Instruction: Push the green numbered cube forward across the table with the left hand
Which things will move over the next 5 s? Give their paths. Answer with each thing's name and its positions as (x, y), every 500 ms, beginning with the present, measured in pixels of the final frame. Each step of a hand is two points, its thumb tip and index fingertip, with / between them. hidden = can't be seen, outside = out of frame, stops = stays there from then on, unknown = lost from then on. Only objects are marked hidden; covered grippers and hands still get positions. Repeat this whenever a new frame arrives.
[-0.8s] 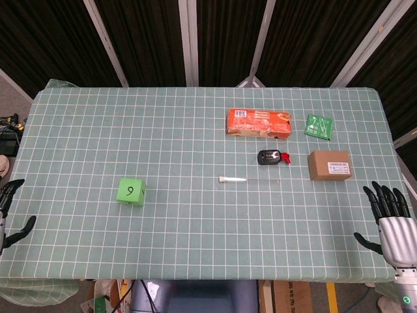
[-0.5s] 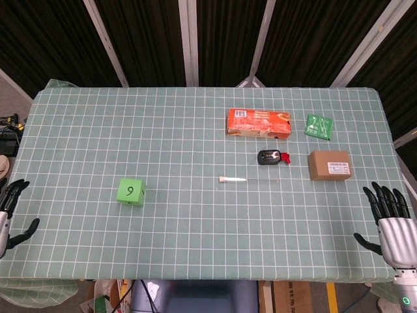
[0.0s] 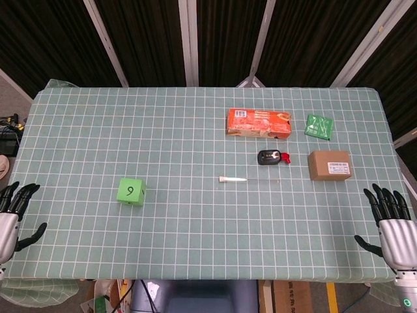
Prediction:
green numbered cube: (132, 192) (132, 192) (132, 192) (132, 192) (132, 192) (132, 192) (135, 192) (143, 192) (150, 188) (154, 185) (158, 183)
left robot hand: (46, 223)/(40, 186) (62, 224)/(68, 190) (87, 222)/(100, 198) (96, 221)/(108, 196) (102, 217)/(112, 193) (105, 217)/(115, 194) (112, 221)/(121, 198) (124, 224)/(134, 202) (134, 221)/(145, 198) (142, 216)/(152, 193) (153, 214)/(163, 192)
right robot hand: (356, 236)/(365, 189) (356, 237)/(365, 190) (354, 237)/(364, 190) (357, 236)/(367, 188) (357, 235)/(367, 188) (358, 234)/(369, 187) (361, 234)/(374, 186) (364, 233)/(379, 186) stops

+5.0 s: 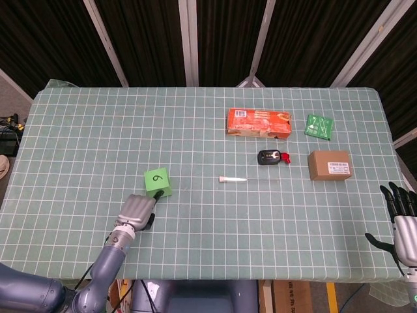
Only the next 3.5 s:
green numbered cube: (158, 183) (159, 181) (160, 177) (156, 173) (148, 171) stops
left robot hand: (153, 214)/(163, 192) (158, 210)/(167, 188) (162, 202)/(169, 178) (162, 195)/(168, 172) (155, 189)/(160, 166) (152, 186)/(157, 162) (165, 190)/(173, 164) (74, 211)/(68, 177)

